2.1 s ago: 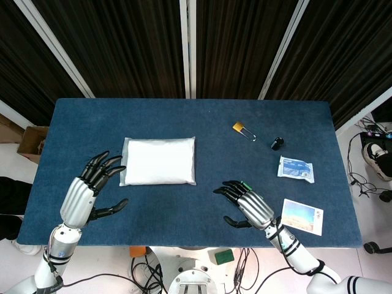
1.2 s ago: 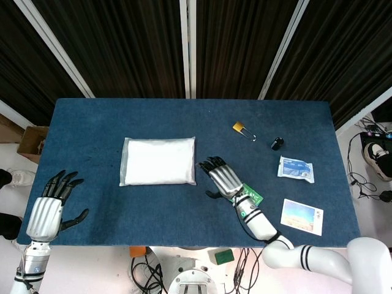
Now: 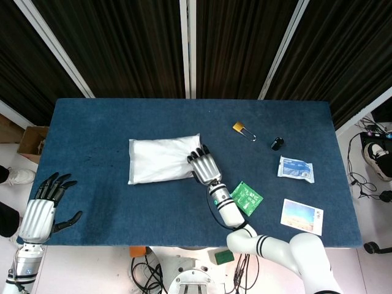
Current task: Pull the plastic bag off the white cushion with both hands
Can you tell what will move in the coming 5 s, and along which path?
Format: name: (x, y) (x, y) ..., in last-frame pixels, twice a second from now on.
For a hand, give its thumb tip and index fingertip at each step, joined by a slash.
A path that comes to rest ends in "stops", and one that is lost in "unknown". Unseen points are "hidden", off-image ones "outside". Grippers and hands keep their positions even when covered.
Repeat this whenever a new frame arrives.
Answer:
white cushion: (166, 159) (206, 165) (210, 166) (197, 168) (191, 168) stops
translucent plastic bag: (165, 159) (204, 166) (208, 167) (196, 169) (189, 169) (189, 169) (189, 169) (189, 169) (189, 169) stops
left robot hand: (81, 212)/(77, 182) (87, 213)/(86, 183) (109, 203)/(114, 176) (124, 198)/(129, 176) (135, 192)/(140, 173) (148, 189)/(151, 170) (155, 187)/(157, 170) (153, 185)/(153, 169) (154, 188)/(153, 170) (160, 190)/(162, 168) (161, 186)/(164, 168)
right robot hand: (193, 173)/(187, 158) (233, 175)/(227, 159) (255, 178)/(242, 149) (235, 174)/(221, 148) (227, 172)/(209, 144) (216, 178)/(197, 149) (218, 178)/(201, 148) stops

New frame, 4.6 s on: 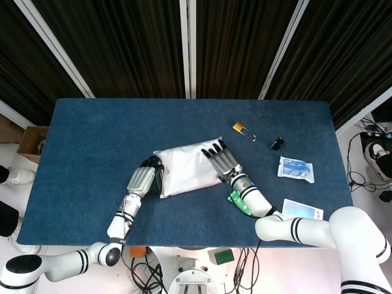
white cushion: (192, 167) (192, 167) (192, 169) (188, 173) (184, 176) (180, 179) (180, 180) (180, 180) (179, 181) (177, 179) (161, 176)
translucent plastic bag: (192, 167) (192, 167) (192, 169) (188, 173) (184, 176) (180, 179) (181, 180) (180, 180) (180, 181) (183, 178) (217, 170)
left robot hand: (161, 187)/(164, 168) (162, 186)/(164, 168) (161, 191)/(163, 172) (156, 195)/(159, 175) (151, 196)/(154, 176) (146, 198)/(149, 179) (146, 198)/(150, 179) (146, 198)/(149, 179) (145, 198)/(149, 179) (144, 194)/(146, 180) (126, 190)/(127, 180)
right robot hand: (219, 178)/(202, 149) (218, 178)/(201, 149) (226, 176)/(212, 145) (227, 164)/(215, 138) (215, 161)/(202, 141) (220, 160)/(211, 146) (215, 157)/(207, 143) (212, 157)/(205, 144) (210, 158)/(203, 145) (216, 155)/(210, 142) (253, 147)/(248, 133)

